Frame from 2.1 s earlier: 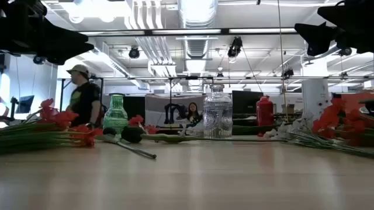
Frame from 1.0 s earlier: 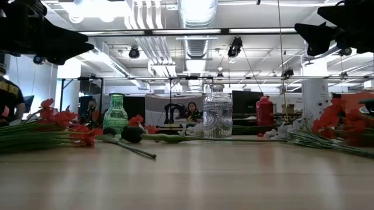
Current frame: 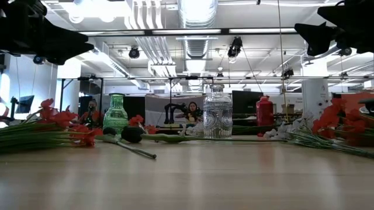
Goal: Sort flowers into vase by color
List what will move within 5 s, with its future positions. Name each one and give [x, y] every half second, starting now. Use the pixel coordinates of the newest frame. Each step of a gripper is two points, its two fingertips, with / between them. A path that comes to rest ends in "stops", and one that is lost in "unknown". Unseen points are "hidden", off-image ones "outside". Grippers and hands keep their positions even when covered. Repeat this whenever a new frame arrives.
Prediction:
robot's left gripper: [92, 46]/[88, 39] [92, 42]/[87, 24] [93, 46]/[88, 28] [97, 35]/[91, 15] [111, 41]/[113, 23] [78, 59]/[86, 44] [21, 60]/[22, 58] outside outside outside outside
robot's right gripper: [315, 22]/[293, 35] [306, 17]/[289, 43] [297, 26]/[286, 51] [295, 19]/[285, 43] [280, 16]/[275, 39] [278, 15]/[273, 37] [276, 19]/[272, 41] [272, 29]/[270, 50] stops

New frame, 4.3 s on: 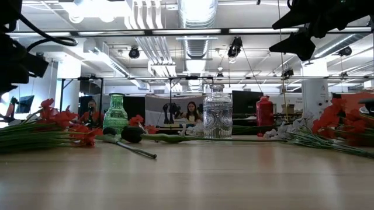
white flower bunch: [12, 127] [12, 127] [12, 127] [12, 127] [40, 80] [68, 34] [114, 17] [146, 18] [137, 19] [131, 22] [132, 30]
robot's left gripper: outside outside outside outside outside [80, 33]/[81, 32] outside [165, 19]/[165, 19] [146, 22]/[146, 22] [132, 29]/[132, 29] [133, 41]/[133, 41]
robot's right gripper: [272, 30]/[269, 50] [272, 30]/[269, 50] [272, 30]/[269, 50] [272, 30]/[269, 50] [272, 30]/[269, 49] [272, 30]/[269, 49] [273, 30]/[269, 49] [270, 24]/[266, 43] [263, 29]/[262, 46] [258, 33]/[259, 50] [258, 34]/[259, 51]

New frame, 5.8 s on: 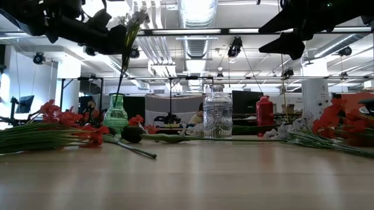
white flower bunch: [130, 40] [128, 45] [126, 48] [125, 49] [125, 51] [125, 59] stops
robot's left gripper: [130, 52]/[131, 52] [127, 58]/[127, 58] [125, 62]/[125, 62] [124, 62]/[125, 62] [123, 62]/[127, 61] [121, 64]/[128, 63] [119, 67]/[128, 65] [117, 66]/[125, 63] [115, 69]/[122, 66] [110, 75]/[118, 71] [115, 73]/[120, 64]

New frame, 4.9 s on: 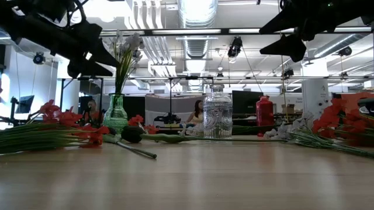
red flower bunch: [347, 124] [347, 124] [347, 124] [347, 124] [347, 124] [347, 124] [347, 124] [347, 124] [346, 124] [344, 123] [340, 121]
robot's left gripper: [113, 74]/[120, 66] [113, 64]/[115, 50] [110, 55]/[109, 41] [110, 58]/[108, 42] [113, 46]/[106, 31] [114, 45]/[107, 30] [116, 36]/[110, 23] [118, 32]/[114, 20] [119, 28]/[114, 16] [118, 21]/[119, 10] [118, 20]/[119, 9]
robot's right gripper: [259, 34]/[260, 52] [251, 35]/[254, 53] [276, 50]/[288, 63] [298, 50]/[311, 62] [326, 61]/[328, 75] [373, 56]/outside outside outside outside outside outside

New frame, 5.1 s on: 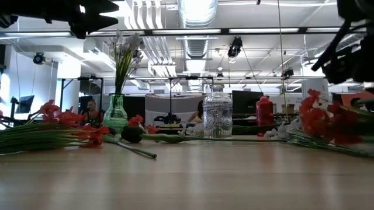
red flower bunch: [339, 121] [304, 45] [273, 33] [242, 21] [211, 9] [218, 19] [214, 25] [211, 32] [209, 37] [208, 41] [208, 44]
robot's left gripper: [117, 20]/[119, 10] [117, 20]/[119, 9] [116, 14]/[118, 2] [114, 7]/outside stops
robot's right gripper: outside [322, 54]/[322, 55] outside outside outside [216, 13]/[217, 13] [211, 24]/[212, 25] [208, 34]/[208, 34] [206, 42]/[206, 42] [205, 42]/[207, 44] [204, 42]/[208, 46]

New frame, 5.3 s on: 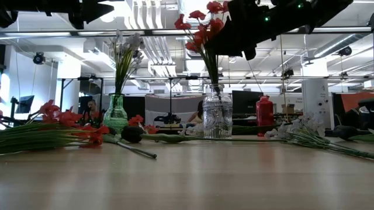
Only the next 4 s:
robot's left gripper: [114, 8]/outside [115, 10]/outside [125, 16]/[127, 5] [133, 24]/[134, 16] [122, 34]/[111, 26] [124, 72]/[106, 73] [130, 115]/[107, 127] [135, 134]/[115, 146] [126, 148]/[117, 152]
robot's right gripper: [205, 47]/[210, 53] [217, 43]/[222, 51] [240, 51]/[245, 60] [248, 48]/[254, 56] [256, 34]/[259, 46] [259, 31]/[261, 44] [265, 27]/[268, 43] [272, 21]/[272, 38] [272, 21]/[272, 38]

